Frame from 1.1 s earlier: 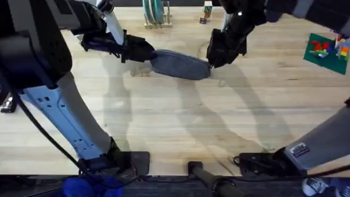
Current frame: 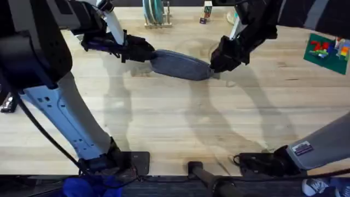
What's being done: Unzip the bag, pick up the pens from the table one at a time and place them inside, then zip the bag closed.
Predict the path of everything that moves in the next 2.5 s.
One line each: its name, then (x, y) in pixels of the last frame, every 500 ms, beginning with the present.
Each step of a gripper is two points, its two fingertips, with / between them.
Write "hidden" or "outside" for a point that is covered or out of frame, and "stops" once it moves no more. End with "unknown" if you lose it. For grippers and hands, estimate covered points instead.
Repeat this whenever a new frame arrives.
robot's left gripper: (156, 52)/(156, 52) (156, 52)/(156, 52) (156, 52)/(156, 52) (156, 52)/(156, 52) (153, 45)/(156, 60) (145, 35)/(152, 46)
robot's right gripper: (215, 69)/(215, 69) (215, 69)/(216, 69) (213, 69)/(235, 76) (219, 57)/(243, 66) (226, 55)/(252, 63) (228, 55)/(255, 61)

